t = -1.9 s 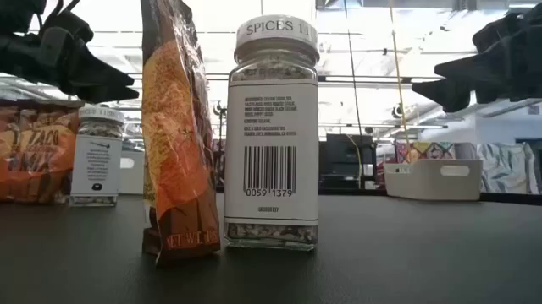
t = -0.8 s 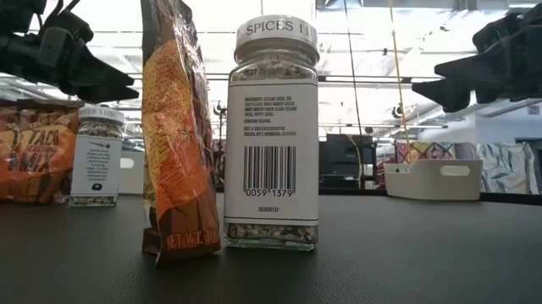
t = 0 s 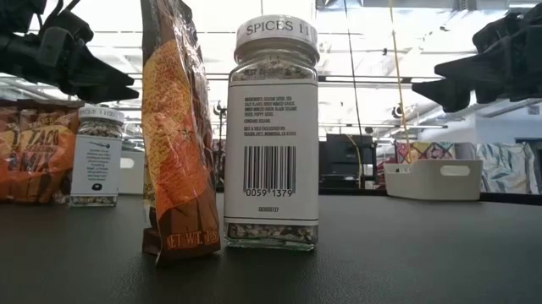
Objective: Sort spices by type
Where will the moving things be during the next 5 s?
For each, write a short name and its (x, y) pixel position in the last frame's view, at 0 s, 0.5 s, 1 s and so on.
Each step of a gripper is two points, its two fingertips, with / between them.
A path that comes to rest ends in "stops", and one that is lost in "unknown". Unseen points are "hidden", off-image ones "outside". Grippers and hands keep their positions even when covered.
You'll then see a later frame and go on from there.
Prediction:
left gripper: (139, 95)/(135, 81) (139, 94)/(135, 72) (140, 93)/(136, 64) (140, 94)/(141, 58) (161, 73)/(160, 32) (174, 76)/(176, 39) (177, 82)/(181, 50) (177, 87)/(183, 59) (178, 91)/(185, 66) stops
right gripper: (412, 87)/(434, 69) (412, 78)/(434, 59) (413, 71)/(435, 48) (413, 66)/(437, 37) (414, 57)/(438, 22) (382, 47)/(392, 17) (349, 68)/(351, 42) (317, 97)/(313, 74) (293, 122)/(284, 103) (297, 134)/(288, 120) (300, 139)/(292, 127)

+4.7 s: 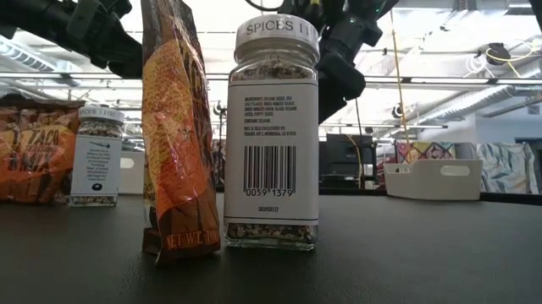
spice jar with tan lid and brown powder: hidden hidden (327, 160) (365, 145) (403, 130) (410, 149) (409, 172) stops
right gripper: (298, 139)/(290, 127) (301, 138)/(294, 127) (318, 136)/(315, 125) (355, 133)/(362, 120) (392, 129)/(408, 115) (398, 147)/(418, 135) (396, 165)/(419, 155) (394, 160)/(417, 152) (384, 130)/(396, 125) (350, 70)/(343, 51) (340, 32)/(346, 3)

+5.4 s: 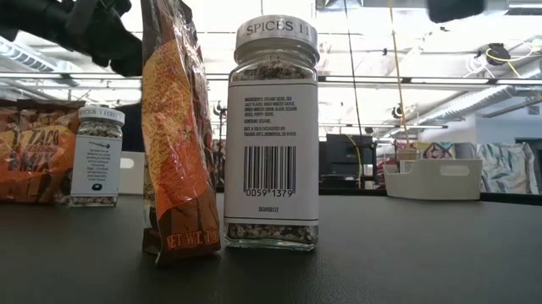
left gripper: (178, 89)/(185, 64) (177, 79)/(184, 54) (177, 68)/(183, 44) (176, 59)/(183, 35) stops

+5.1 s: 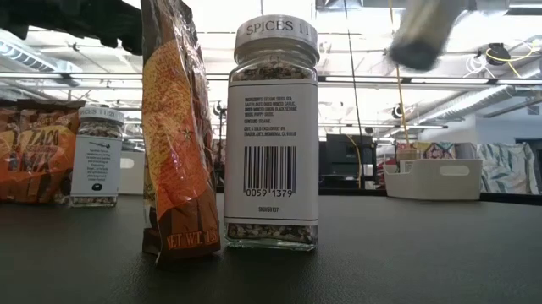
spice jar with tan lid and brown powder: (426, 25) (386, 87) (406, 101) (420, 115) (433, 130) (431, 146) (425, 164) (422, 172) stops
left gripper: (176, 59)/(183, 35) (176, 59)/(183, 35) (176, 59)/(183, 35) (176, 59)/(183, 35) (176, 57)/(183, 34) (176, 57)/(183, 34) (176, 57)/(183, 34) (176, 57)/(183, 34) (171, 53)/(179, 29) (164, 48)/(174, 23) (146, 36)/(153, 15)
right gripper: outside (379, 78)/(402, 64) (399, 93)/(419, 81) (413, 105)/(433, 92) (426, 121)/(444, 107) (422, 137)/(441, 124) (418, 155)/(433, 142) (416, 158)/(433, 147) (390, 137)/(399, 127) (358, 112)/(358, 102) (326, 81)/(317, 70)

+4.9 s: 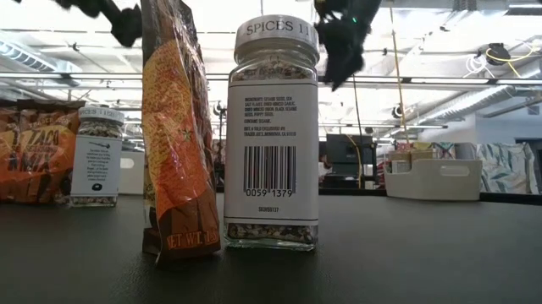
glass spice jar with white label: hidden hidden hidden hidden hidden hidden hidden hidden hidden (139, 23) (196, 86)
left gripper: (159, 44)/(169, 19) (95, 5)/(86, 0) outside outside outside outside outside outside outside outside (173, 61)/(200, 53)
right gripper: (333, 91)/(324, 81) (296, 41)/(286, 25) (276, 10)/(279, 0) outside outside outside outside outside (278, 3)/(288, 0) (291, 40)/(287, 24) (303, 63)/(298, 47)

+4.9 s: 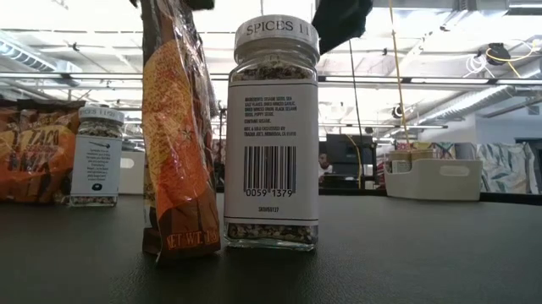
glass spice jar with white label: (196, 83) (200, 100) (201, 124) hidden hidden hidden hidden hidden hidden hidden hidden
left gripper: (171, 57)/(198, 49) (179, 73)/(208, 67) (183, 95)/(213, 90) (179, 105)/(213, 101) (172, 83)/(204, 73) (165, 46)/(188, 27) (169, 72)/(188, 48) (174, 77)/(188, 50) (178, 81)/(188, 52) stops
right gripper: (296, 64)/(292, 48) (328, 60)/(322, 41) (341, 60)/(334, 40) (341, 61)/(336, 43) (305, 52)/(304, 35) (244, 38)/(249, 20) (208, 77)/(230, 66) (200, 97)/(214, 83) (193, 114)/(202, 97) (191, 117)/(201, 100) (190, 121)/(200, 105)

